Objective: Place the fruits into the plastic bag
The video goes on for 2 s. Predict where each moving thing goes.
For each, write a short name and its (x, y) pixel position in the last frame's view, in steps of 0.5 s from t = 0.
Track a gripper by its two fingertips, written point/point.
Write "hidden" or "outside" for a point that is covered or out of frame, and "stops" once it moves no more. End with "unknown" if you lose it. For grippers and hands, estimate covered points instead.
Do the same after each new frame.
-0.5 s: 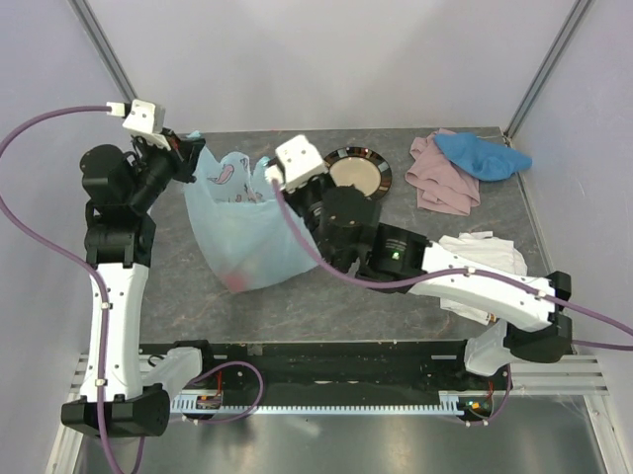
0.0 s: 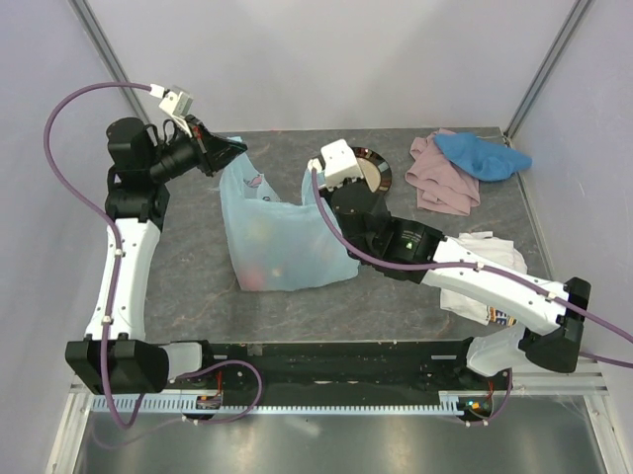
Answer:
light blue plastic bag with fruits: (283, 229) (300, 225) (310, 222) stops
robot's left gripper: (246, 145)/(246, 145) (250, 155)/(250, 155) (232, 146)/(255, 162) (214, 142)/(243, 152) (197, 147)/(227, 150)
robot's right gripper: (346, 175)/(346, 175) (358, 177)/(358, 177) (331, 198)/(368, 179) (323, 232)/(351, 197) (398, 145)/(437, 137)

